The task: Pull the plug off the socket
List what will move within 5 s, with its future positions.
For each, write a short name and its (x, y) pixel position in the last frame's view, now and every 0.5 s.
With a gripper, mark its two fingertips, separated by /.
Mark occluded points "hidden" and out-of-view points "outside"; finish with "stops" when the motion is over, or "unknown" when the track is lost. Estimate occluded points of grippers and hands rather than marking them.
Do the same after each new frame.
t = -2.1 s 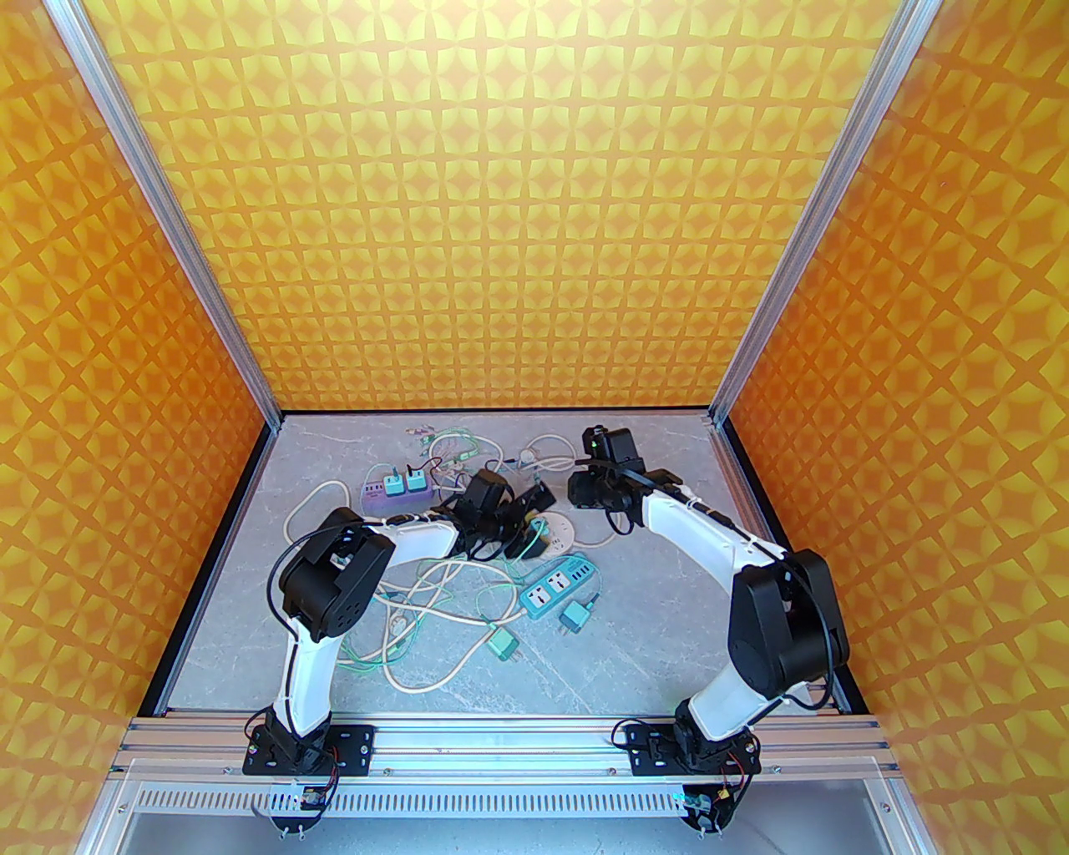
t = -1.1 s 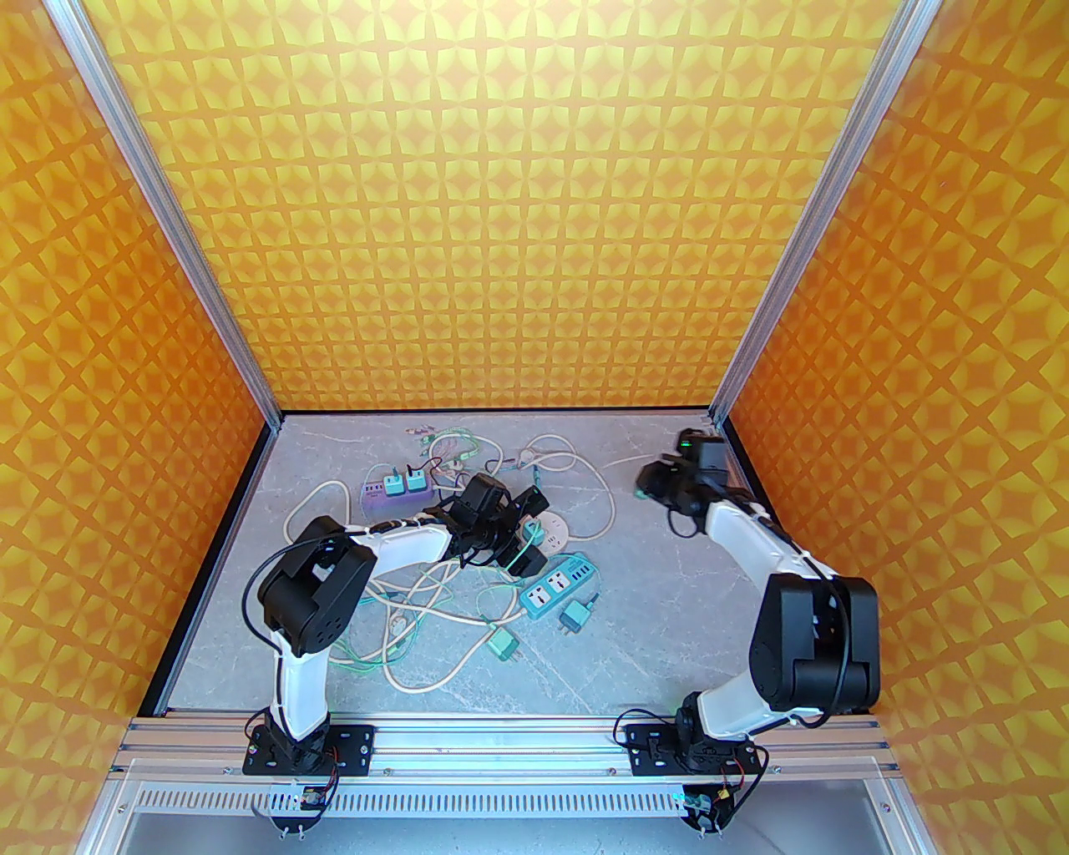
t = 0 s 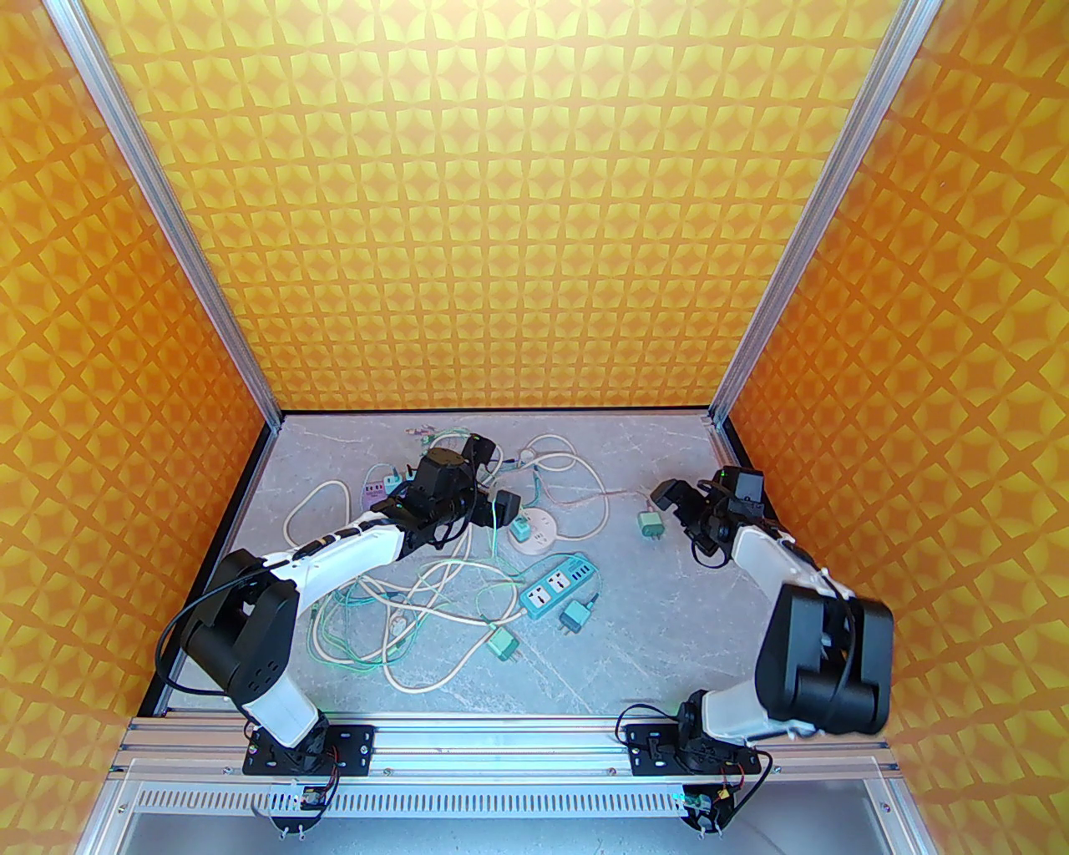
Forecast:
left gripper: (515, 514)/(493, 456) (513, 523)/(496, 463) (498, 544)/(489, 485) (478, 538)/(462, 480) (465, 525)/(441, 470) (480, 516)/(451, 462) (503, 515)/(472, 463) (522, 522)/(492, 473) (541, 530)/(512, 482) stops
right gripper: (655, 499)/(683, 488) (585, 513)/(633, 473) (543, 531)/(578, 479) (515, 543)/(539, 485) (509, 544)/(525, 488) (526, 543)/(546, 489) (546, 539)/(574, 487) (559, 532)/(595, 483) (572, 526)/(616, 478) (573, 524)/(618, 479) (567, 526)/(596, 481)

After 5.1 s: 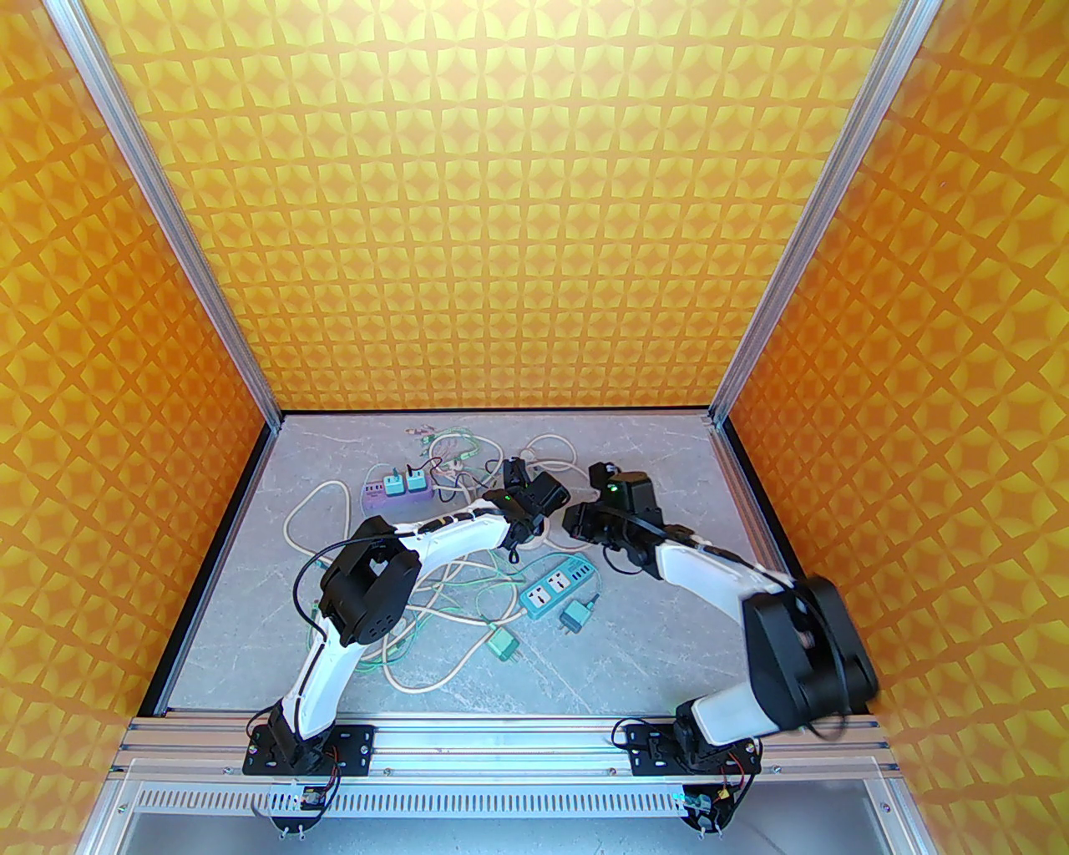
left gripper: (538, 528)/(516, 484) (530, 525)/(515, 486) (525, 521)/(513, 487) stops
right gripper: (566, 526)/(593, 481) (544, 524)/(559, 492) (538, 520)/(548, 499) (538, 518)/(546, 499) (534, 516)/(543, 498) stops

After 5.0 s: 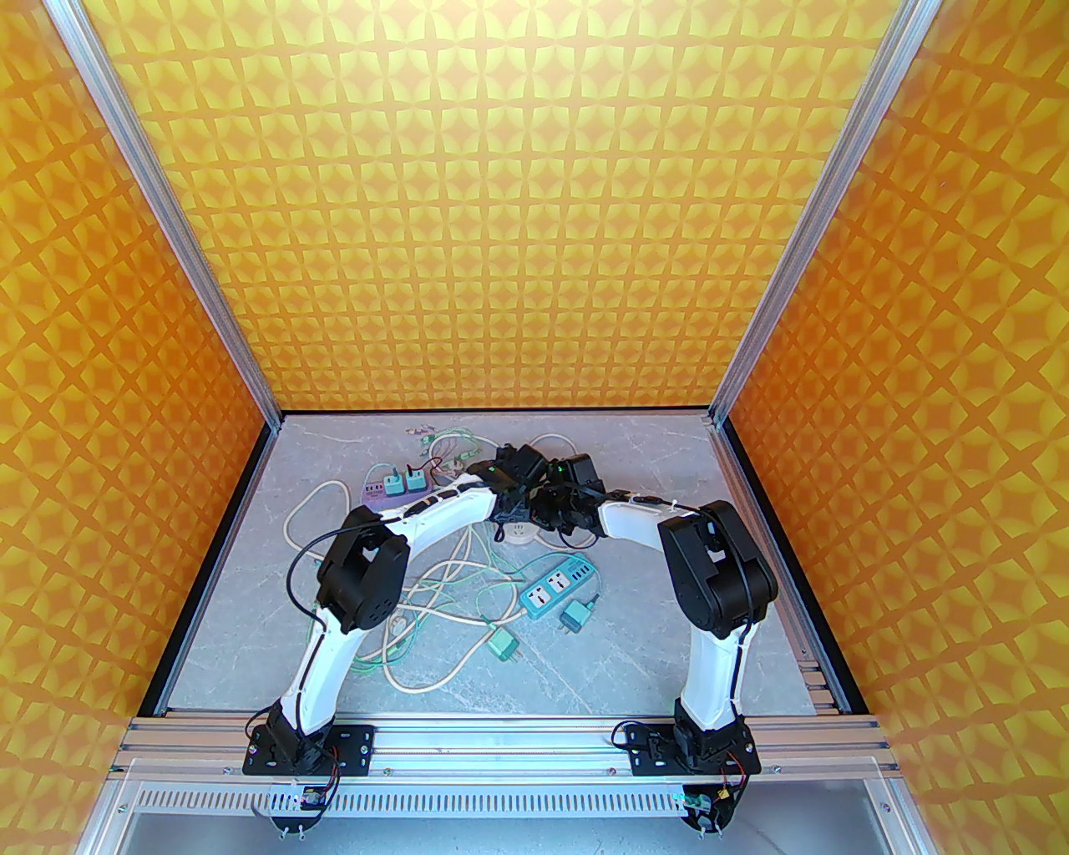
left gripper: (518, 518)/(509, 498) (515, 516)/(506, 496) (514, 515)/(505, 495) (515, 514)/(507, 494) (519, 514)/(510, 494) (517, 514)/(509, 494) (516, 514)/(507, 494) (513, 512)/(505, 492) (508, 511)/(499, 491) (511, 509)/(503, 489) (523, 495)/(517, 475)
right gripper: (529, 516)/(538, 498) (528, 516)/(536, 498) (527, 516)/(535, 498) (527, 516)/(536, 498) (529, 516)/(537, 498) (528, 516)/(537, 498) (527, 516)/(535, 498) (524, 516)/(532, 498) (521, 516)/(529, 498) (521, 516)/(529, 498) (554, 500)/(584, 472)

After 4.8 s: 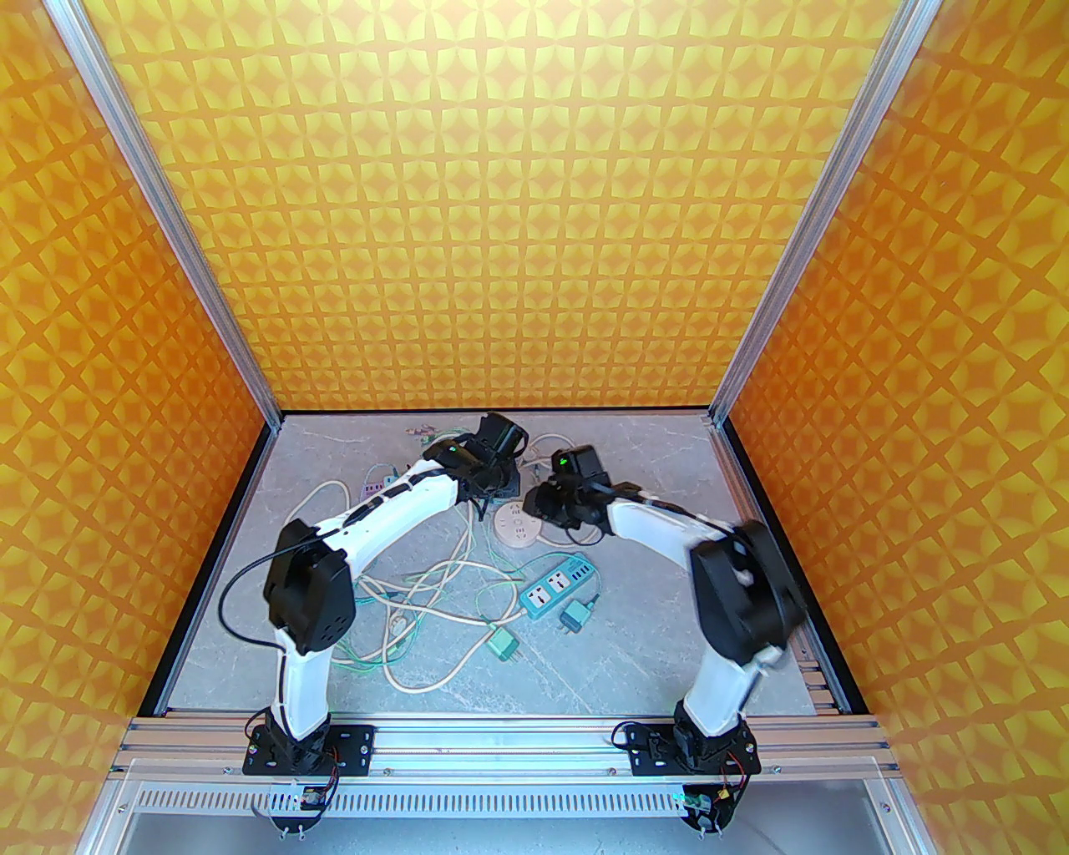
teal charger plug with green cable: hidden hidden hidden (628, 548) hidden hidden hidden (585, 531) hidden (638, 546) hidden
left gripper: (513, 494)/(504, 474) (559, 507)/(554, 487) (625, 540)/(621, 519) (638, 547)/(634, 521) (638, 542)/(633, 502) (638, 538)/(631, 483) (594, 500)/(572, 443) (634, 517)/(610, 460) (659, 533)/(640, 475) (662, 536)/(643, 478) (642, 538)/(617, 481)
right gripper: (526, 509)/(541, 486) (602, 494)/(660, 459) (641, 511)/(724, 475) (643, 520)/(727, 483) (644, 520)/(728, 485) (645, 521)/(730, 486) (623, 518)/(691, 475) (643, 522)/(725, 485) (659, 526)/(747, 492) (660, 526)/(749, 493) (654, 525)/(736, 490)

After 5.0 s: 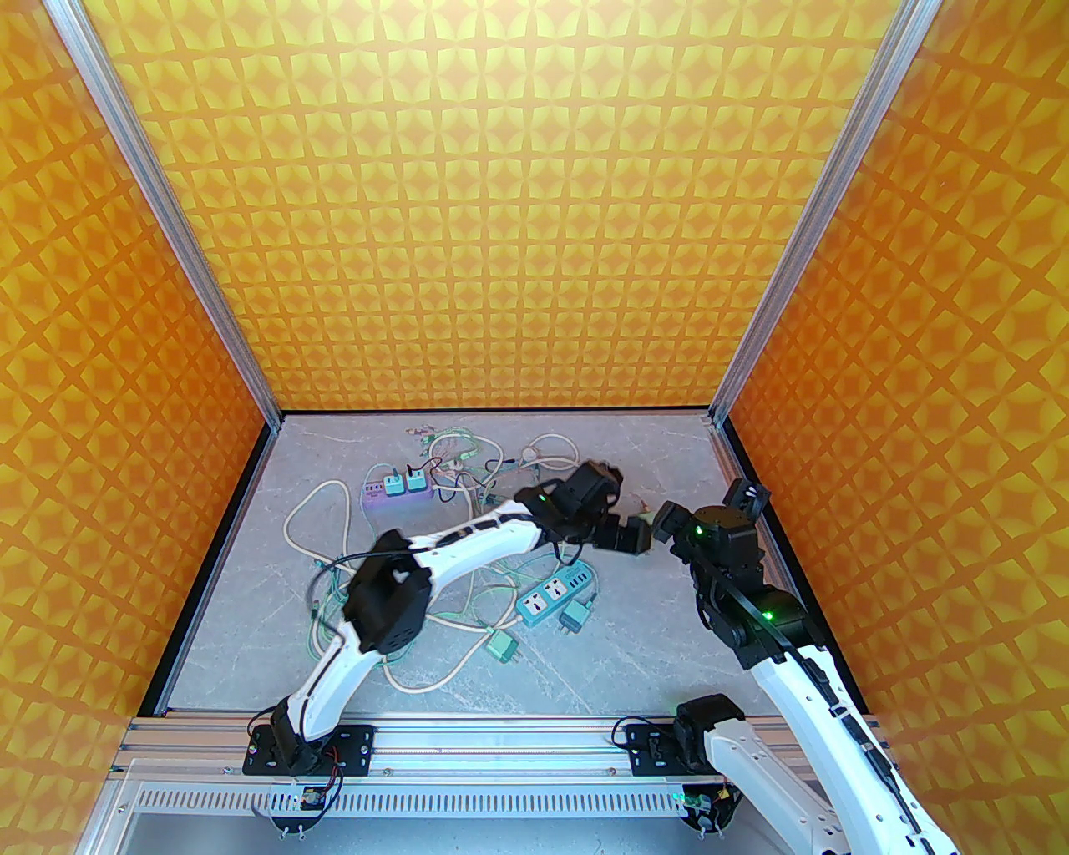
purple power strip: (398, 493) (398, 493) hidden (398, 493) (398, 493) (398, 493) (398, 493) (398, 493) (403, 497) (423, 520) (439, 538)
teal charger plug with teal cable: (394, 484) (394, 484) hidden hidden hidden hidden (394, 484) (395, 484) (401, 489) (424, 511) (441, 526)
teal charger plug with black cable: (416, 481) (416, 481) hidden (416, 481) (416, 481) (416, 481) (416, 481) (416, 481) (421, 484) (439, 498) (451, 508)
left gripper: (646, 541)/(621, 484) (586, 503)/(555, 443) (474, 489)/(439, 443) (420, 493)/(399, 453) (411, 488)/(394, 453) (414, 483)/(386, 446) (357, 439)/(342, 426) (363, 462)/(351, 448) (370, 484)/(364, 470) (395, 515)/(390, 498) (419, 530)/(411, 510)
right gripper: (656, 526)/(740, 491) (615, 516)/(683, 476) (534, 517)/(582, 466) (490, 519)/(528, 464) (483, 521)/(516, 466) (481, 521)/(515, 466) (474, 523)/(508, 468) (456, 533)/(485, 474) (422, 539)/(449, 481) (433, 540)/(452, 485) (455, 546)/(470, 494)

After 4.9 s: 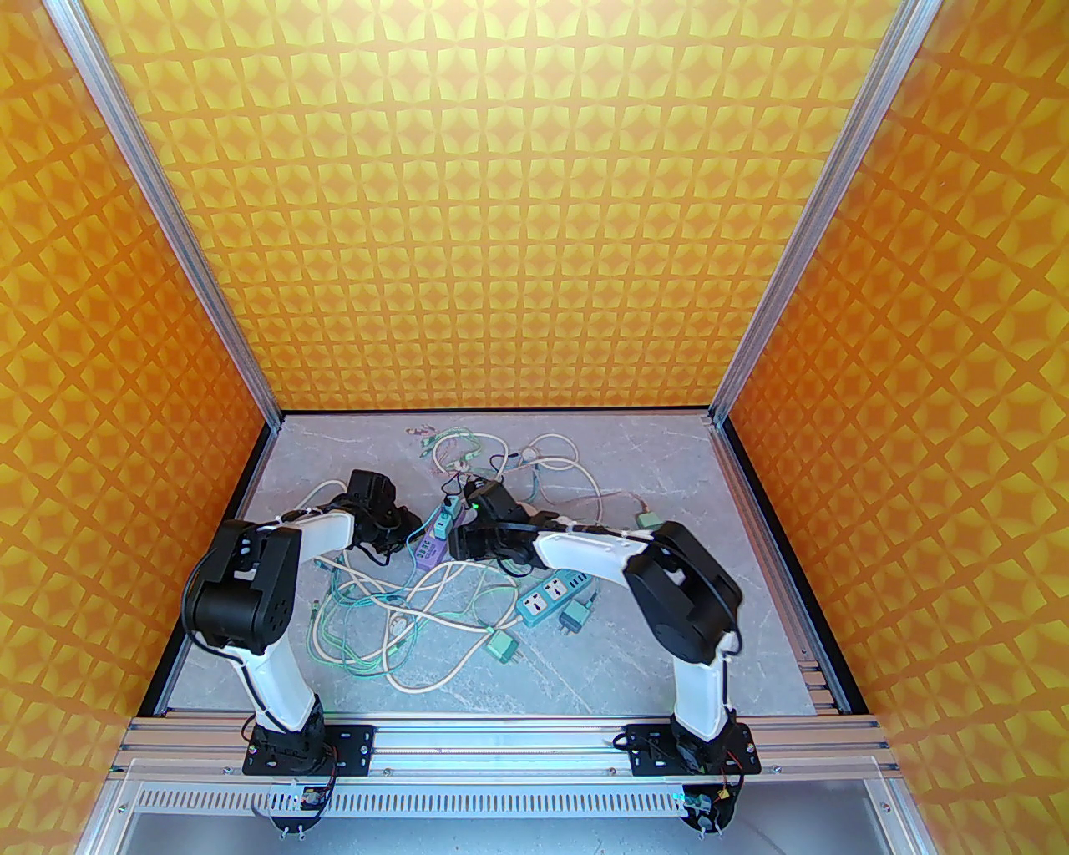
teal charger plug with teal cable: (441, 526) (442, 526) (444, 526) (444, 526) (444, 526) (444, 526) (444, 526) (444, 524) (433, 506) (384, 499) (383, 509)
left gripper: (418, 529)/(411, 513) (426, 534)/(412, 501) (434, 539)/(412, 490) (440, 539)/(424, 490) (445, 538)/(439, 493) (447, 537)/(448, 499) (446, 536)/(449, 510) (446, 534)/(449, 511) (436, 519)/(434, 494) (391, 509)/(384, 486) (390, 511)/(383, 490)
right gripper: (453, 548)/(468, 496) (462, 539)/(481, 485) (472, 531)/(495, 475) (472, 526)/(496, 471) (469, 522)/(493, 470) (464, 515)/(487, 468) (456, 503)/(475, 463) (454, 503)/(474, 466) (453, 504)/(476, 466) (453, 508)/(479, 464) (450, 505)/(484, 460)

